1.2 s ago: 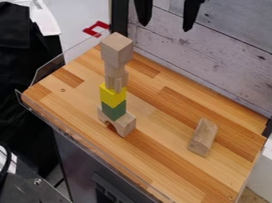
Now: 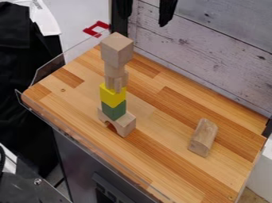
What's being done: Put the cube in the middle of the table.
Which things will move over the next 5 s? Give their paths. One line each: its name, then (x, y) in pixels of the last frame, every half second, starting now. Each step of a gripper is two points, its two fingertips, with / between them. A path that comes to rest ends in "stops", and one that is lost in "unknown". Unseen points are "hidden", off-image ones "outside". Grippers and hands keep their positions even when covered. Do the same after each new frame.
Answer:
plain wooden cube: (116, 50) (116, 50) (116, 50) (116, 50) (116, 50) (113, 49) (129, 34) (163, 25) (178, 60) (176, 81) (174, 101)
black robot gripper: (125, 18)/(162, 26) (108, 25)/(145, 30) (97, 28)/(135, 32) (95, 36)/(132, 40) (94, 43)/(131, 47) (99, 42)/(126, 46) (115, 26)/(143, 31) (151, 17)/(177, 25) (168, 53)/(190, 62) (167, 75)/(188, 83) (165, 96)/(185, 105)

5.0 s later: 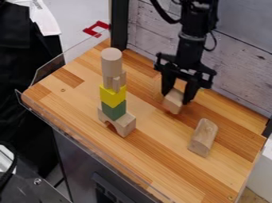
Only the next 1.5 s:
plain wooden cube: (174, 101) (177, 108) stops
black robot gripper: (165, 96)/(185, 105) (167, 96)/(190, 105) (167, 68)/(201, 79) (166, 33)/(204, 46)

